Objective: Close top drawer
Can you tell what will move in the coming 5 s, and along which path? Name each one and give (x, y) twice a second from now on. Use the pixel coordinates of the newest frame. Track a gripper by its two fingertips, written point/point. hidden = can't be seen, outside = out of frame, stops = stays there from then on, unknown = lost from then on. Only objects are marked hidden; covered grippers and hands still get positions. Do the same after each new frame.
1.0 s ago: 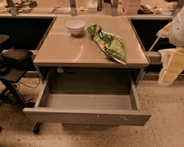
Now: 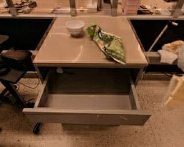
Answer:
gray wooden drawer: (89, 98) (89, 98) (89, 98) (89, 98) (89, 98) (89, 98) (89, 98) (89, 98) (89, 98) (89, 93) (89, 90)
robot gripper with yellow fingers: (162, 47)/(164, 107) (163, 74)/(156, 132) (154, 104)/(148, 146) (150, 112)/(142, 146) (145, 120)/(135, 146) (126, 120)/(115, 146) (107, 119)/(95, 146) (95, 119)/(83, 146) (99, 118)/(86, 146) (99, 108)/(85, 145) (94, 101)/(80, 141)

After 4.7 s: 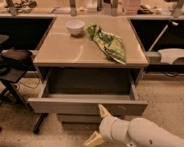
gray wooden drawer: (89, 91) (89, 90) (89, 89) (89, 88) (89, 88) (89, 88) (89, 88) (89, 88) (89, 88) (89, 87) (89, 83)
robot gripper with yellow fingers: (99, 105)/(84, 145) (92, 99)/(78, 140) (85, 94)/(72, 135) (84, 91)/(71, 132) (103, 96)/(87, 136) (108, 97)/(90, 136) (116, 103)/(95, 141) (122, 109)/(99, 146) (119, 106)/(97, 142) (116, 101)/(95, 135) (117, 93)/(96, 124)

